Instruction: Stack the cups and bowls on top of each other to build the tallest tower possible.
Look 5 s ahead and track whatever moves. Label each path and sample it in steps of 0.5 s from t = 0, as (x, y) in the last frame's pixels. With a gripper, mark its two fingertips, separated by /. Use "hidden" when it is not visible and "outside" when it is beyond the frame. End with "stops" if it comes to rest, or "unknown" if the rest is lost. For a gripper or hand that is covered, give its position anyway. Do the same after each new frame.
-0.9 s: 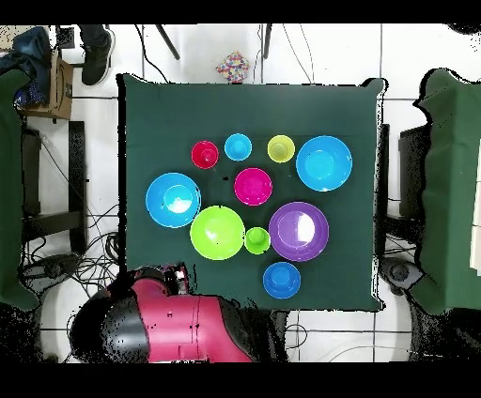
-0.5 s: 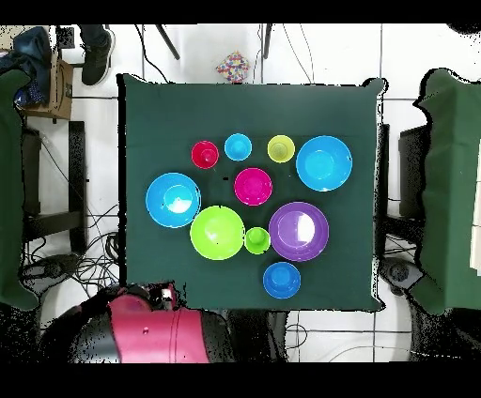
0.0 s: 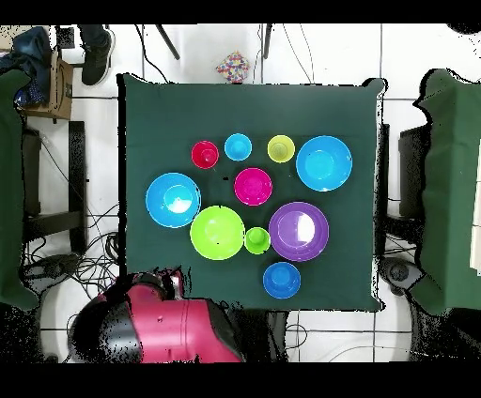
gripper: (159, 268)/(177, 266) (169, 263)/(184, 261) (170, 289)/(184, 286) (176, 301)/(189, 299) (185, 314)/(198, 313) (182, 308)/(195, 307) (177, 305)/(190, 304) (175, 298)/(189, 298) (174, 296)/(188, 295) (171, 294)/(185, 293) (170, 291)/(184, 290)

